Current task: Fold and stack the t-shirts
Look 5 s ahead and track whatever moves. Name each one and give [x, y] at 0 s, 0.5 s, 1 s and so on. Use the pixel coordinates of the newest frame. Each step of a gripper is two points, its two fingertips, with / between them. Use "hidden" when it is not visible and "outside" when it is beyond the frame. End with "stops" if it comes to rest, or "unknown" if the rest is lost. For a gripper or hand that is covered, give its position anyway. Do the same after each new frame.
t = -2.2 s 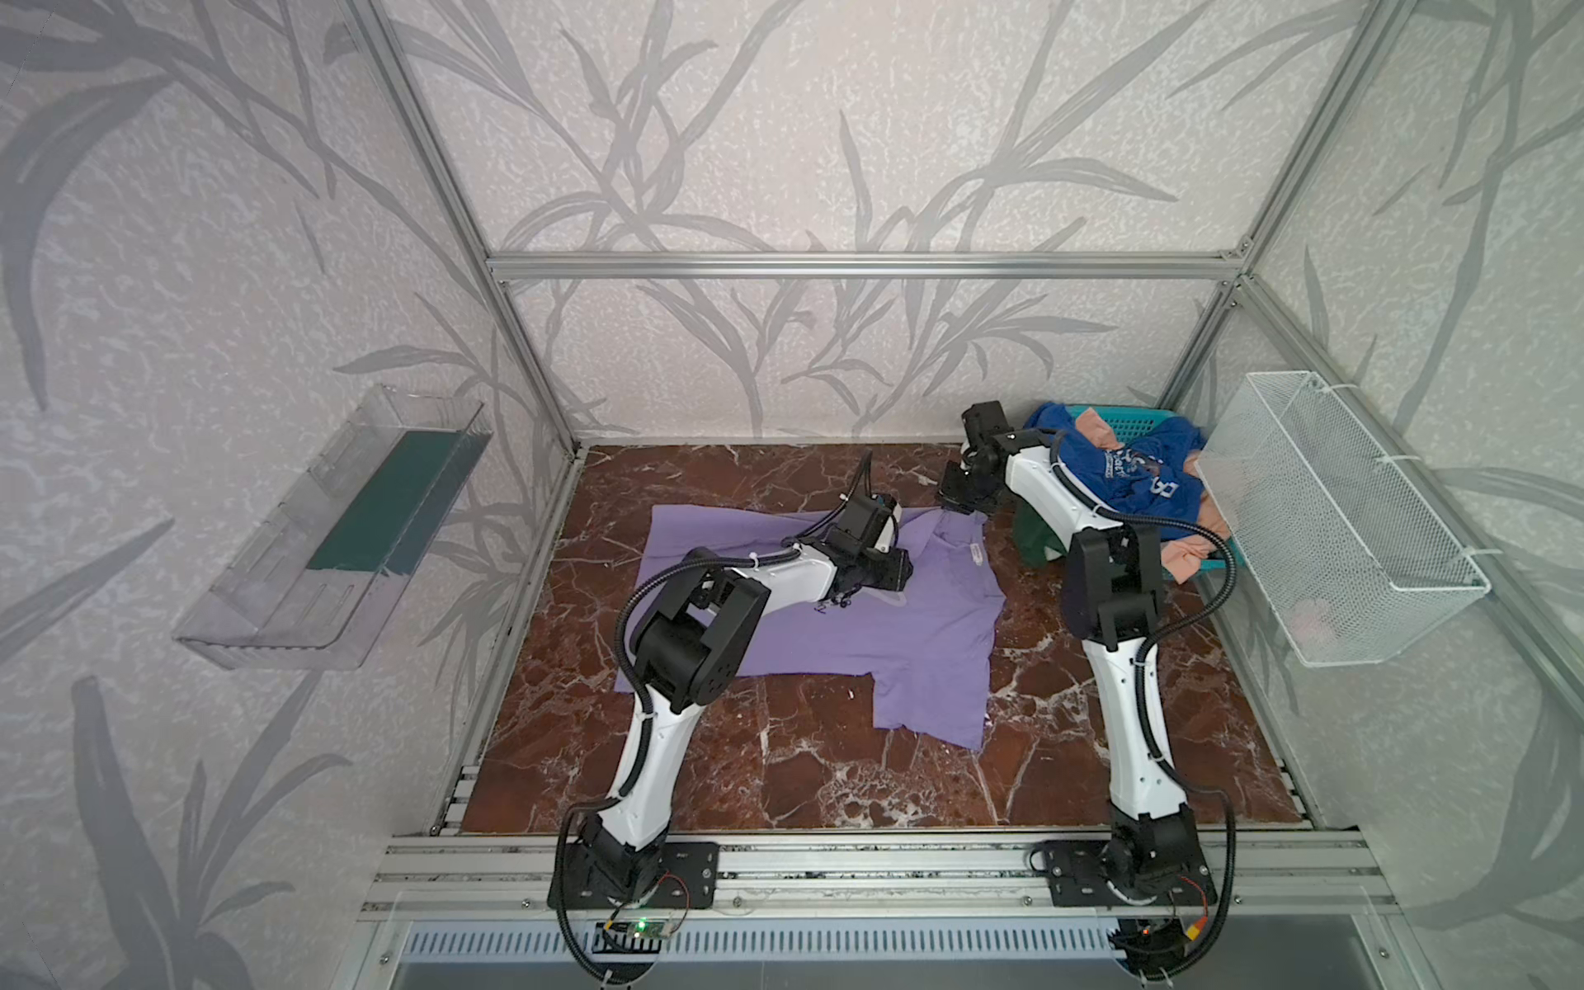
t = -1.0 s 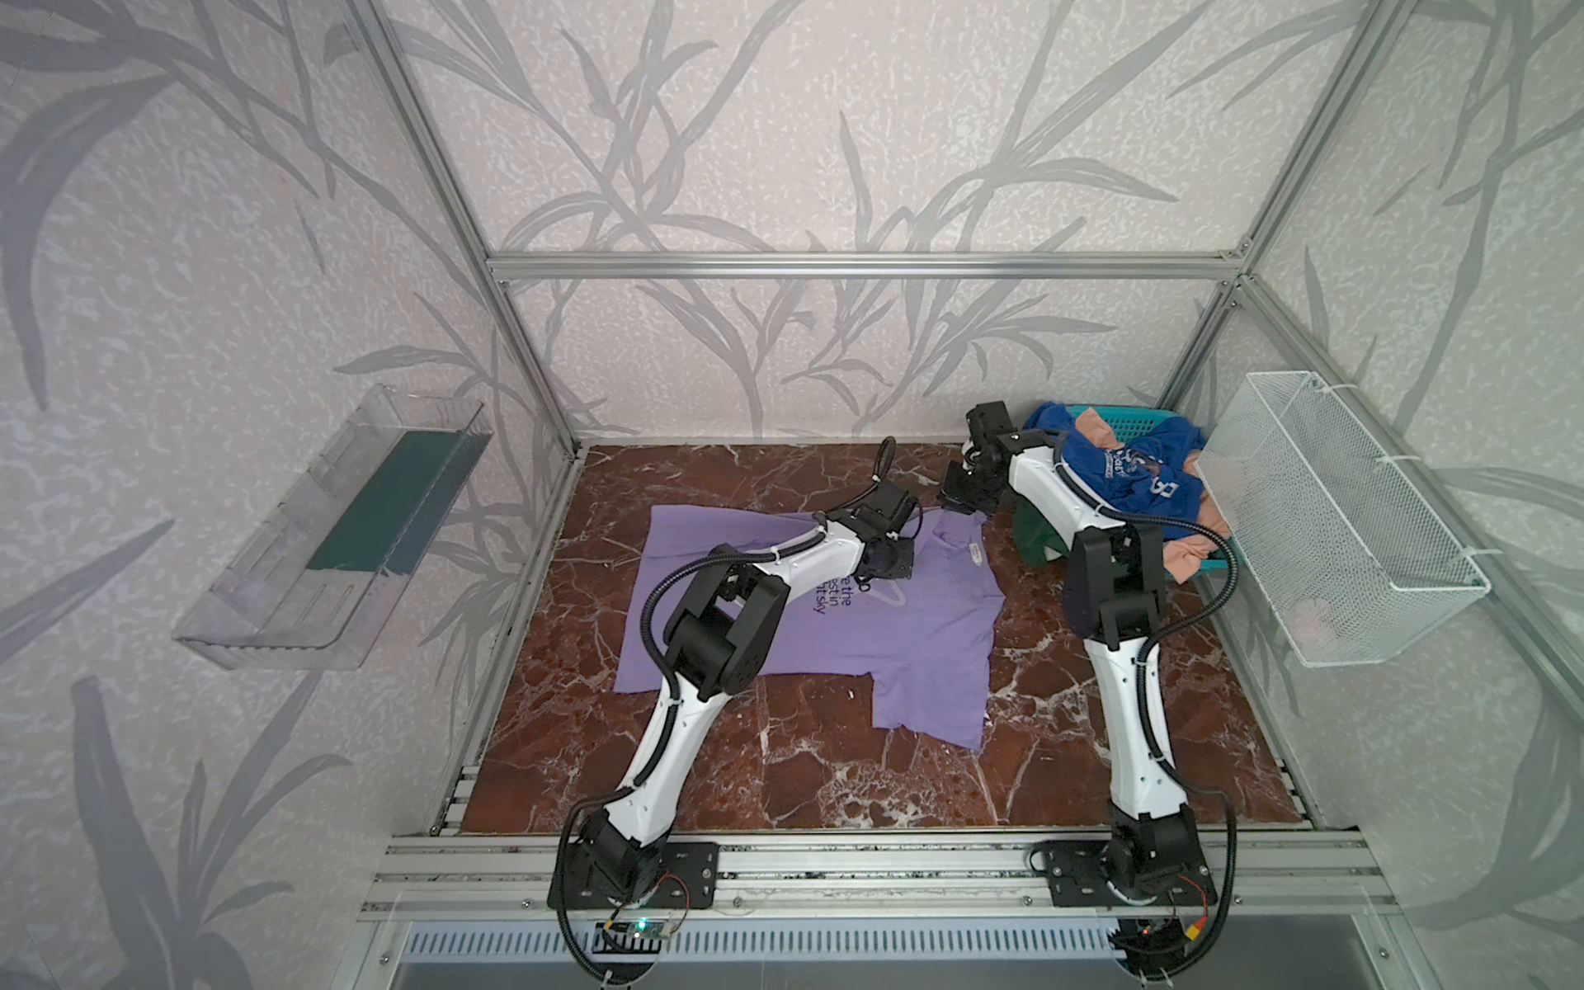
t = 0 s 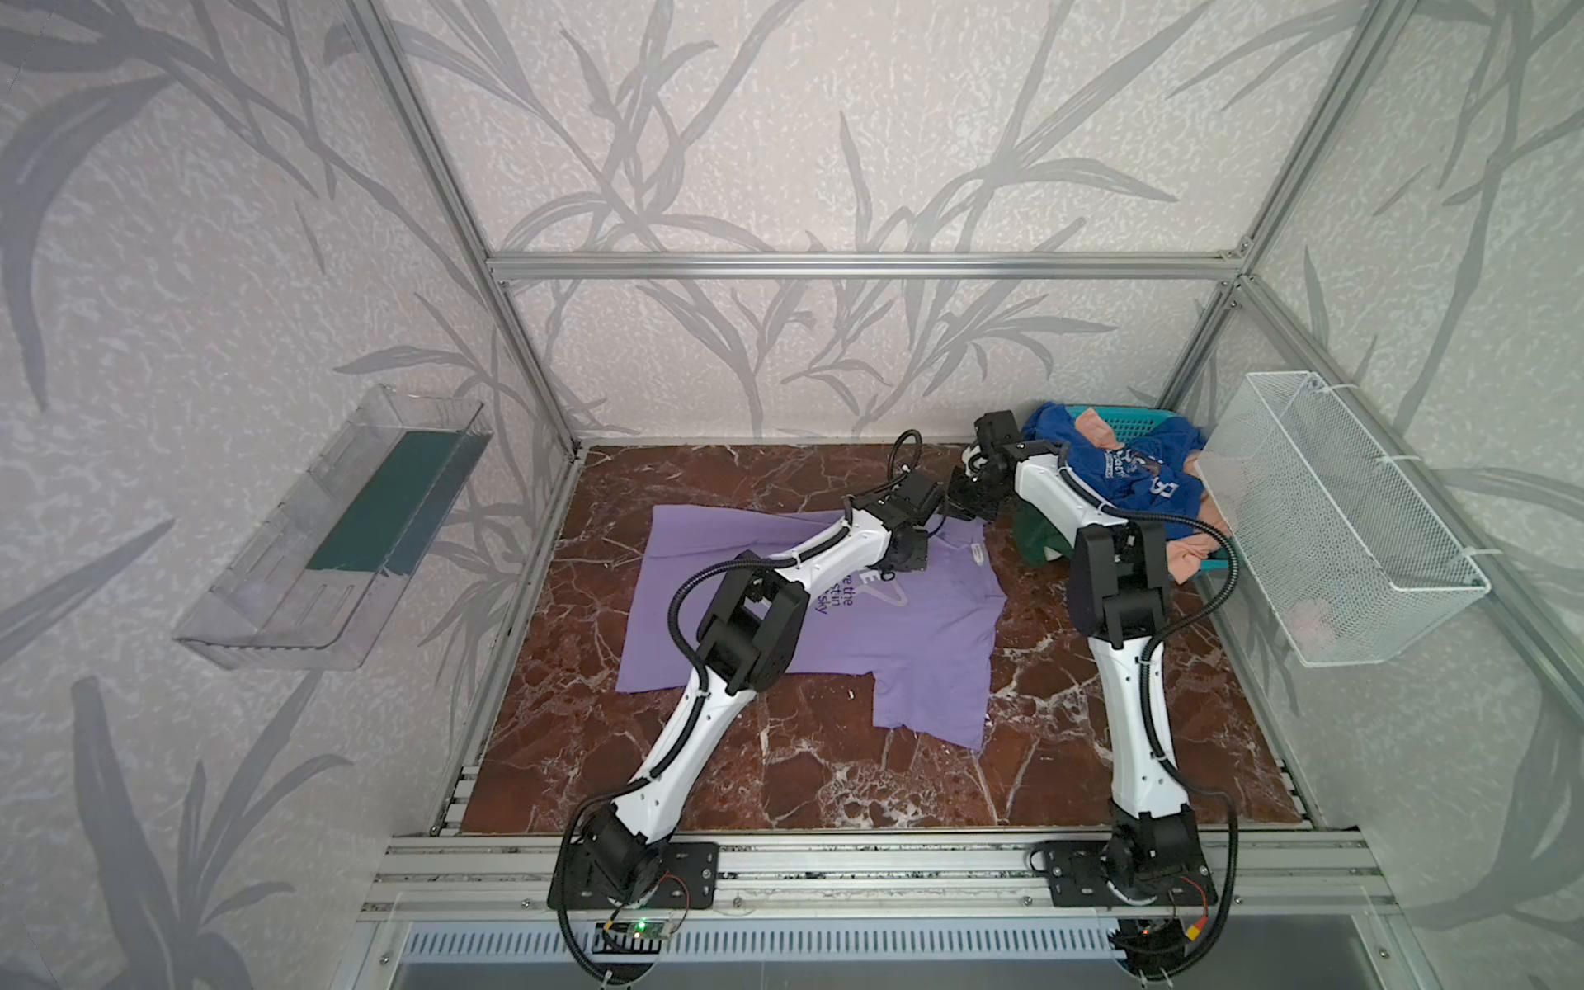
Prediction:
robot's left gripper: [898, 560]/[903, 560] [898, 560]/[899, 560] [891, 557]/[891, 557] [876, 560]/[877, 560] [863, 565]/[864, 565] [860, 585]/[861, 585] [847, 583]/[858, 583] [769, 590]/[797, 586] [725, 609]/[753, 600] [724, 601]/[751, 591] [698, 607]/[745, 591]
robot's right gripper: [940, 509]/[941, 510] [940, 516]/[941, 517] [944, 506]/[944, 507] [953, 526]/[954, 527] [952, 547]/[953, 548] [956, 573]/[957, 574] [954, 560]/[972, 568] [941, 528]/[959, 535] [944, 519]/[960, 525] [954, 504]/[971, 511] [938, 488]/[975, 503]

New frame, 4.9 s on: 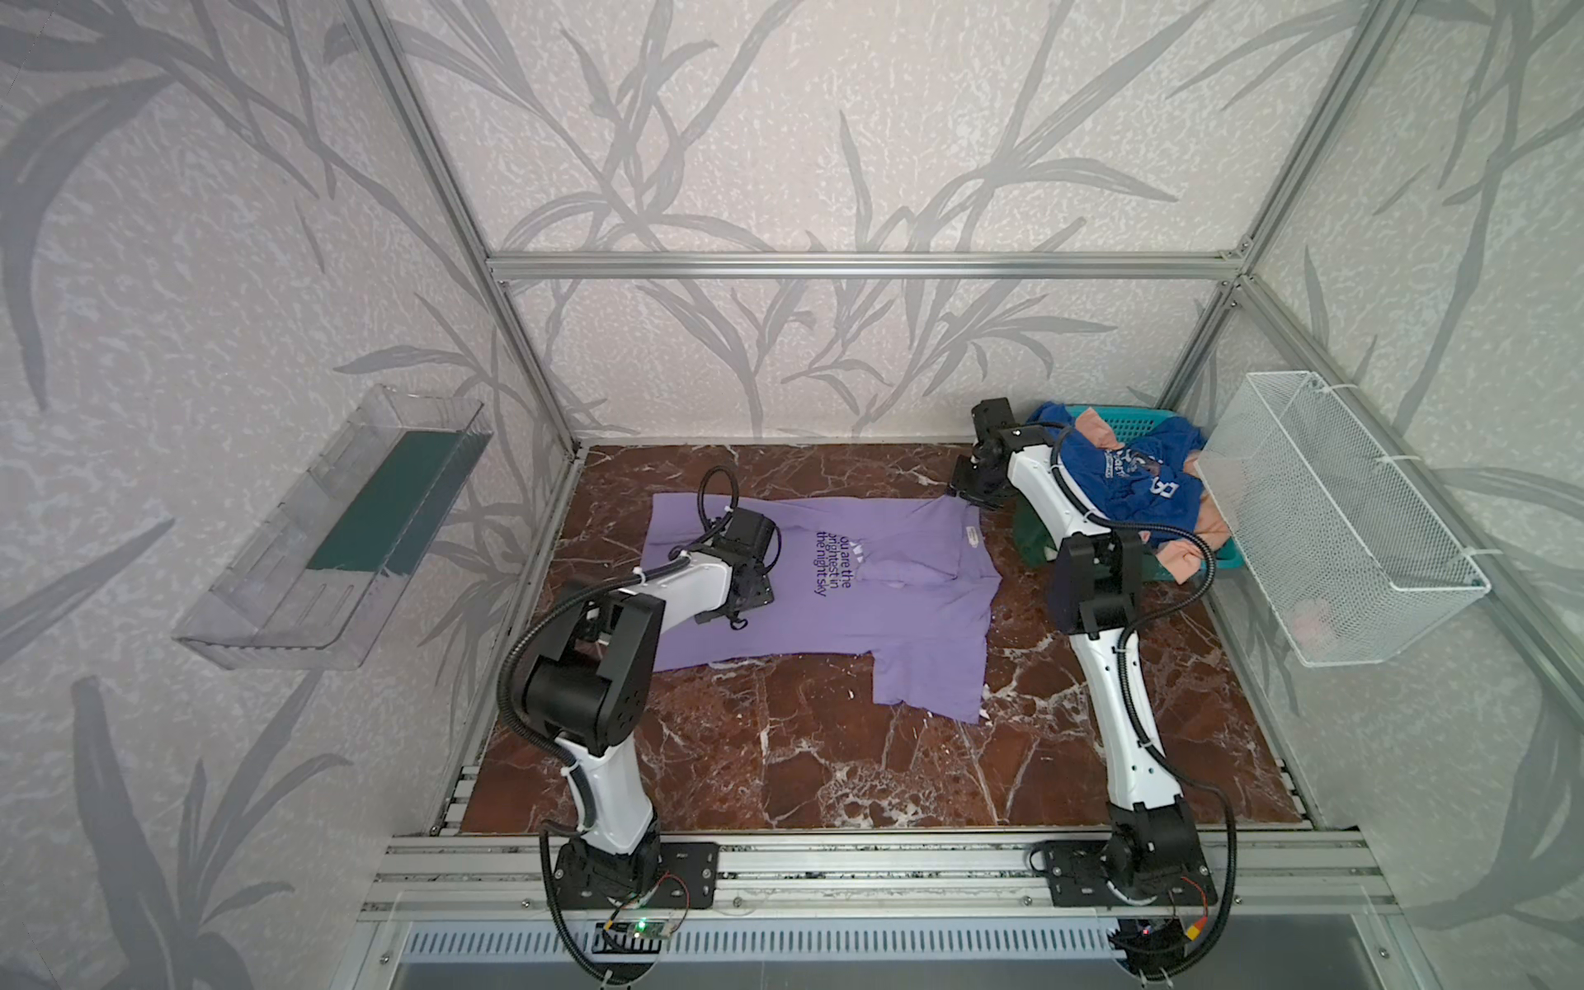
robot's left gripper: [707, 605]/[750, 591] [658, 629]/[714, 605] [629, 673]/[684, 637] [627, 691]/[677, 653] [631, 691]/[672, 655] [633, 678]/[671, 641] [645, 659]/[666, 635] [660, 643]/[661, 643] [664, 647]/[664, 647] [675, 624]/[676, 623] [667, 617]/[668, 616]
robot's right gripper: [946, 491]/[971, 501] [940, 485]/[987, 505] [969, 568]/[1022, 590] [974, 653]/[1022, 672] [957, 669]/[995, 684] [952, 668]/[985, 681] [951, 668]/[983, 681] [962, 675]/[968, 677] [964, 671]/[965, 672] [950, 606]/[951, 606] [943, 566]/[945, 567]

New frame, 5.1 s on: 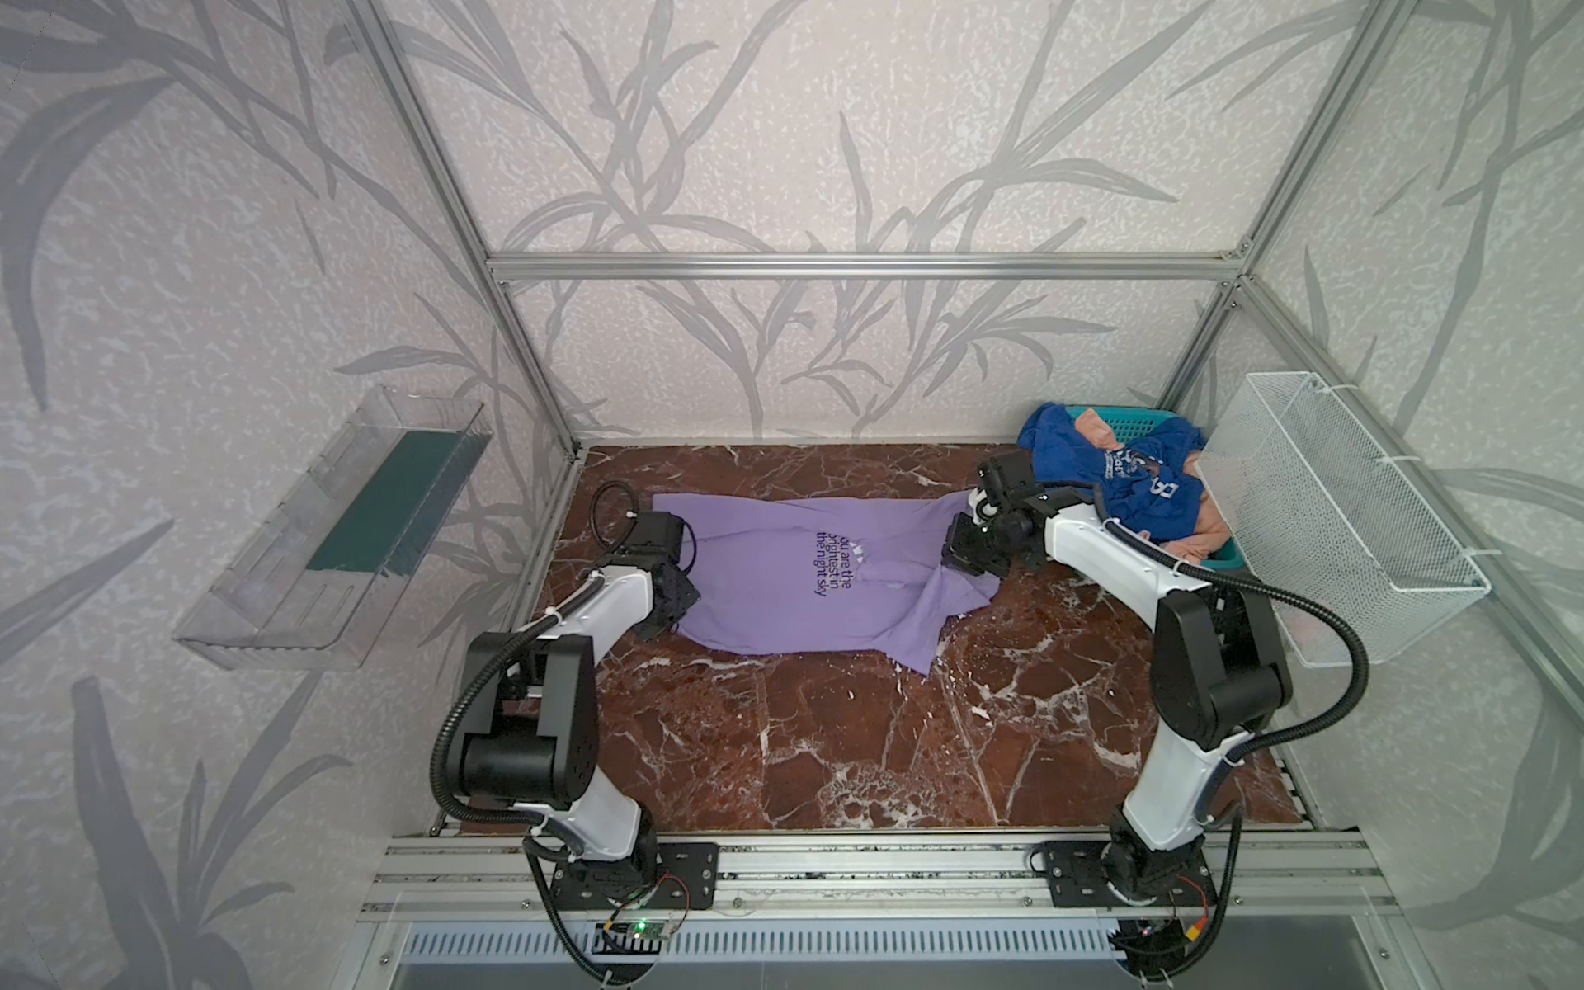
robot's left gripper: [665, 614]/[666, 614] [663, 605]/[664, 605] [655, 607]/[656, 606] [653, 596]/[654, 596] [644, 582]/[661, 566] [622, 580]/[654, 555] [639, 576]/[673, 551] [652, 579]/[685, 554] [659, 585]/[691, 560] [682, 584]/[716, 563] [757, 568]/[793, 557]
robot's right gripper: [943, 561]/[944, 561] [945, 546]/[946, 546] [958, 531]/[959, 532] [952, 517]/[953, 518] [947, 511]/[955, 515] [941, 544]/[969, 559] [875, 584]/[906, 593] [874, 575]/[882, 577] [873, 545]/[874, 545] [870, 541]/[911, 535] [933, 517]/[973, 518]

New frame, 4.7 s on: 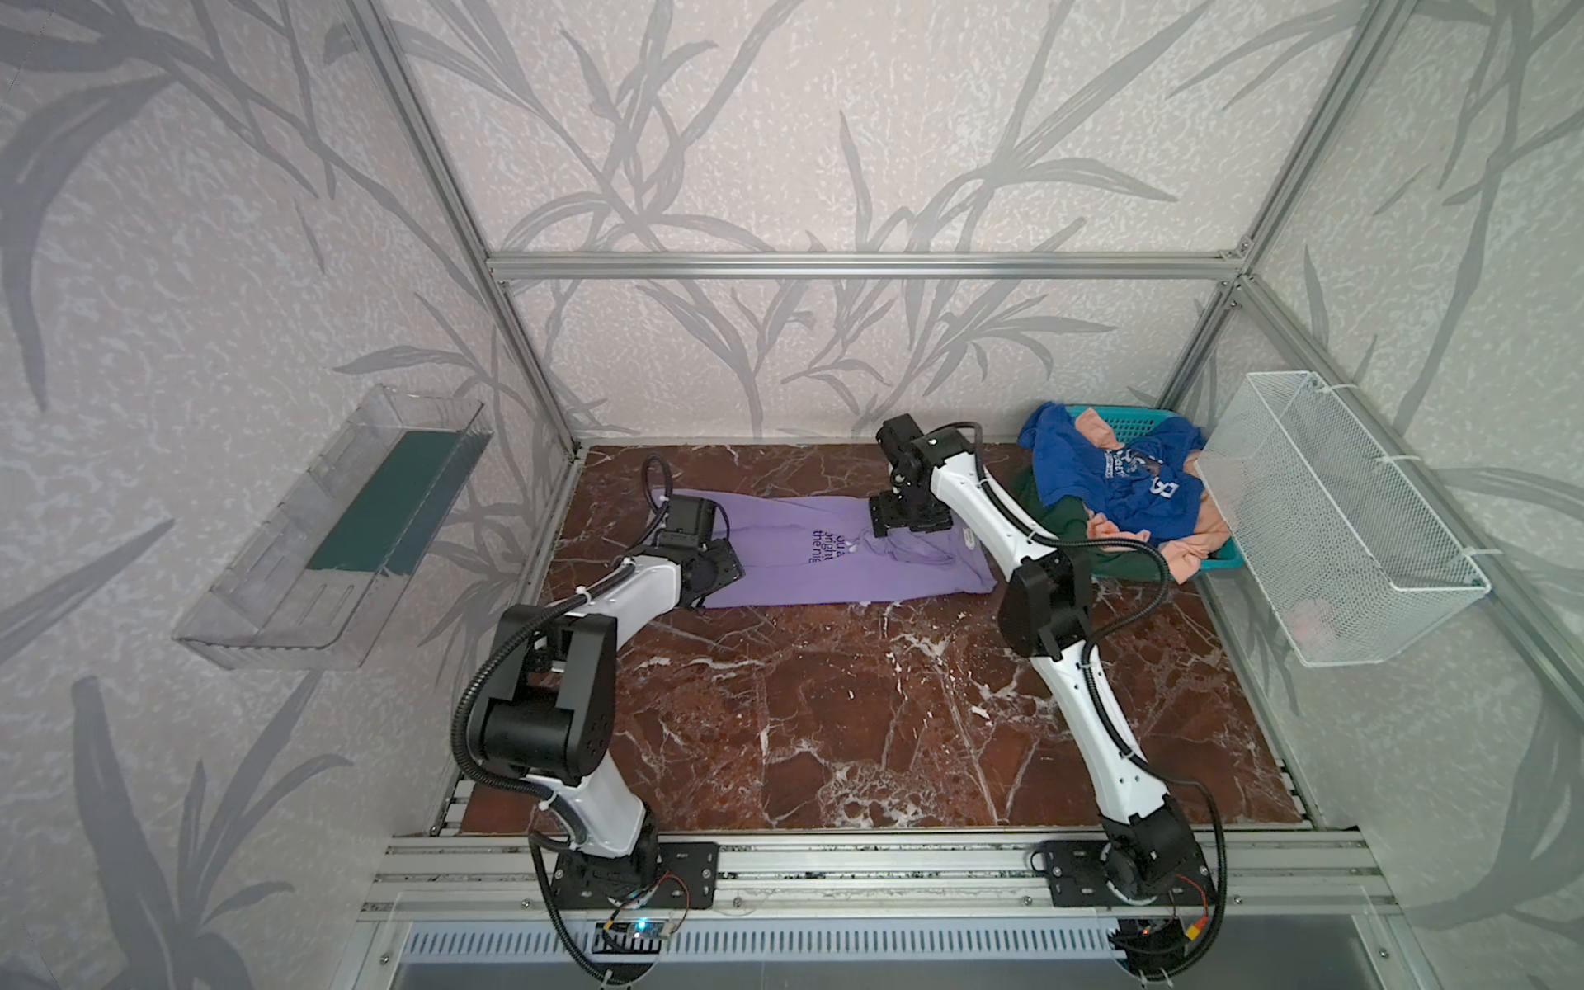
robot's left gripper: [697, 584]/[732, 565] [787, 562]/[822, 554] [826, 567]/[861, 564] [830, 571]/[863, 569] [834, 574]/[867, 573] [833, 582]/[866, 580] [832, 581]/[864, 580] [849, 560]/[882, 561] [867, 549]/[899, 554] [857, 523]/[891, 524] [842, 510]/[875, 505]
robot's right gripper: [880, 533]/[926, 528] [943, 541]/[968, 543] [931, 559]/[947, 561] [934, 553]/[956, 554] [939, 551]/[948, 551] [937, 519]/[942, 519] [936, 514]/[971, 518] [951, 528]/[995, 537] [954, 562]/[994, 579] [960, 566]/[998, 579] [967, 569]/[998, 577]

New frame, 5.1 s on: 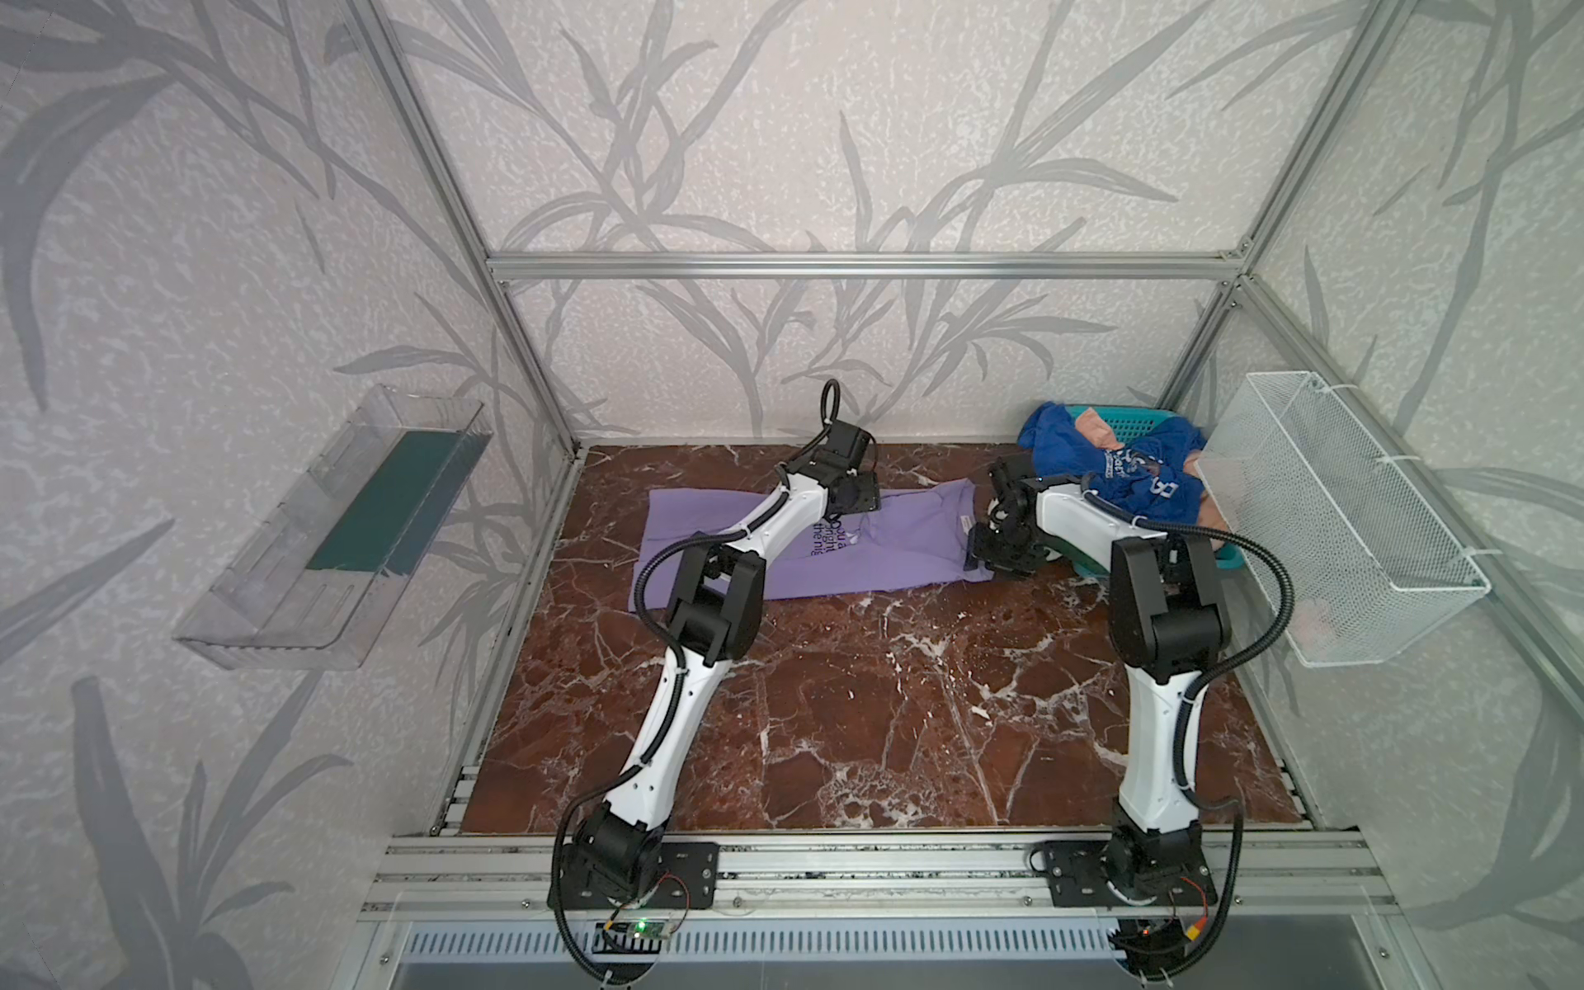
purple t-shirt: [807, 544] [808, 544] [810, 544] [811, 544] [807, 552] [830, 575] [848, 592] stops
robot's left gripper: [839, 500]/[872, 495] [751, 502]/[797, 499] [652, 576]/[699, 561] [675, 587]/[708, 574] [743, 593]/[763, 590] [832, 625]/[849, 630] [894, 648]/[911, 660] [877, 629]/[914, 654] [839, 605]/[894, 631] [816, 601]/[873, 622] [804, 601]/[861, 621]
robot's right gripper: [967, 569]/[998, 577] [962, 569]/[1007, 575] [895, 546]/[938, 548] [907, 543]/[923, 543] [898, 534]/[901, 534] [863, 527]/[866, 527] [840, 530]/[866, 533] [876, 486]/[914, 502] [908, 491]/[939, 503] [919, 511]/[938, 518] [915, 491]/[924, 494]

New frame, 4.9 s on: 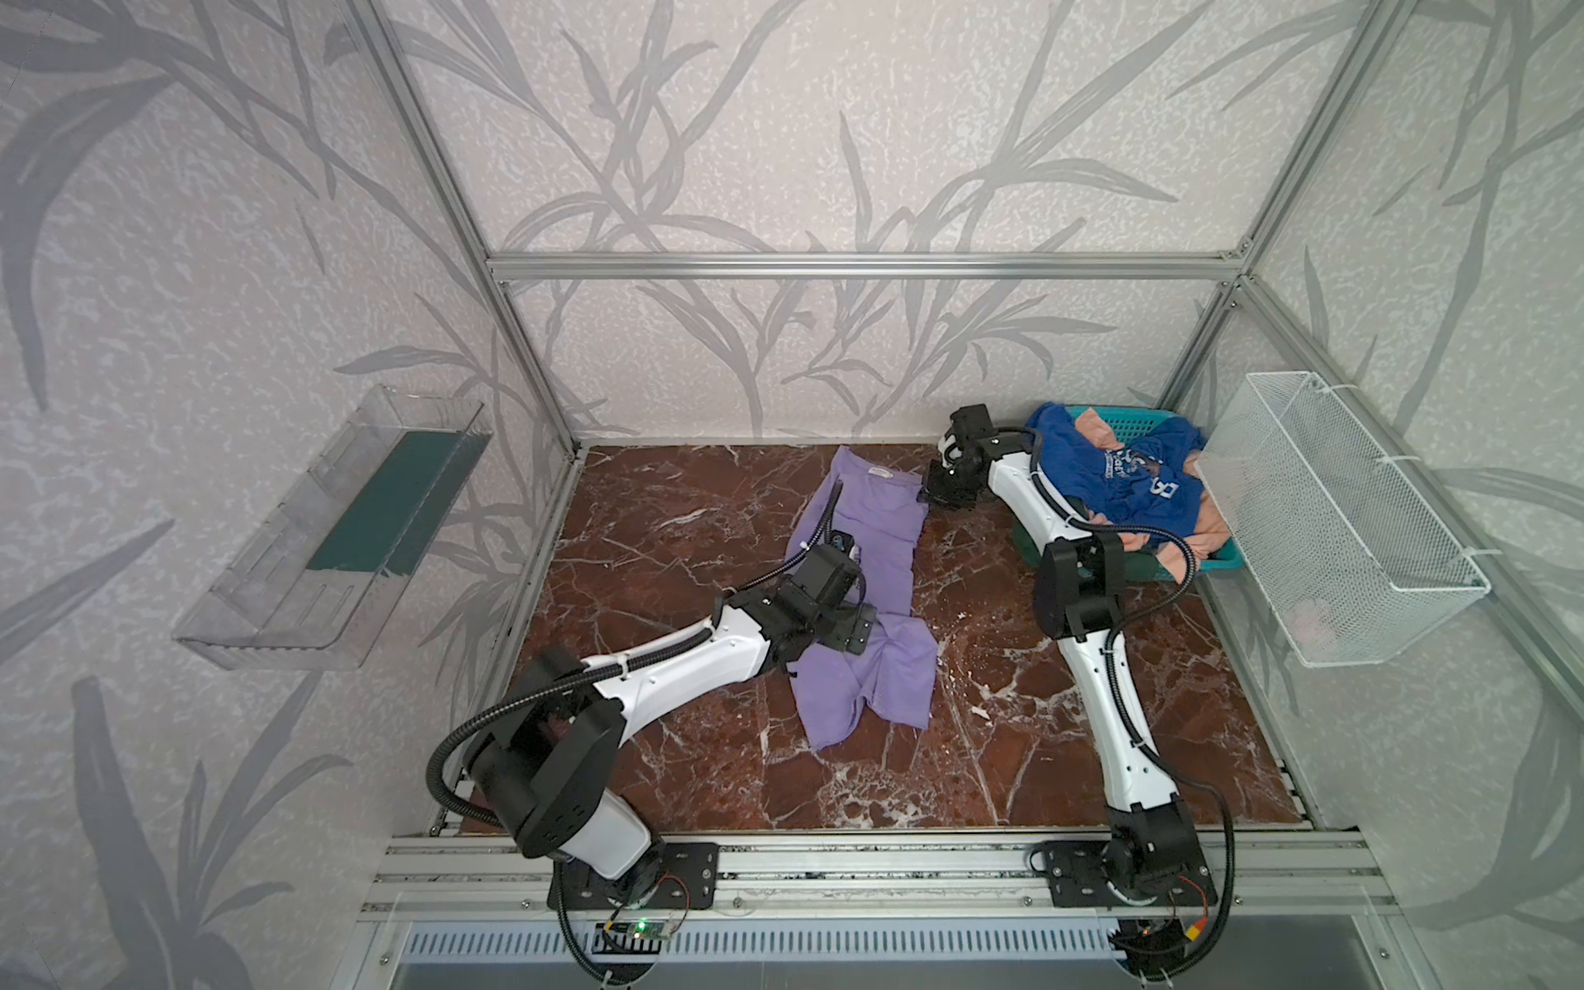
purple t-shirt: [859, 596] [859, 594] [859, 594] [859, 594] [859, 594] [860, 599] [863, 620] [861, 628] [866, 624] [871, 608] [869, 586]
robot's left gripper: [807, 599]/[864, 618] [791, 622]/[848, 641] [771, 652]/[828, 662] [776, 691]/[825, 698] [777, 726]/[823, 734] [815, 739]/[816, 739] [801, 737]/[802, 737] [788, 750]/[789, 750] [803, 728]/[804, 728] [826, 701]/[827, 701] [829, 639]/[830, 639]
robot's right gripper: [917, 497]/[927, 501] [904, 462]/[941, 482] [925, 507]/[969, 529] [918, 671]/[959, 684] [903, 704]/[931, 712] [926, 722]/[928, 722] [937, 742]/[938, 742] [939, 751]/[940, 751] [943, 734]/[944, 734] [951, 696]/[953, 697] [944, 648]/[945, 648]

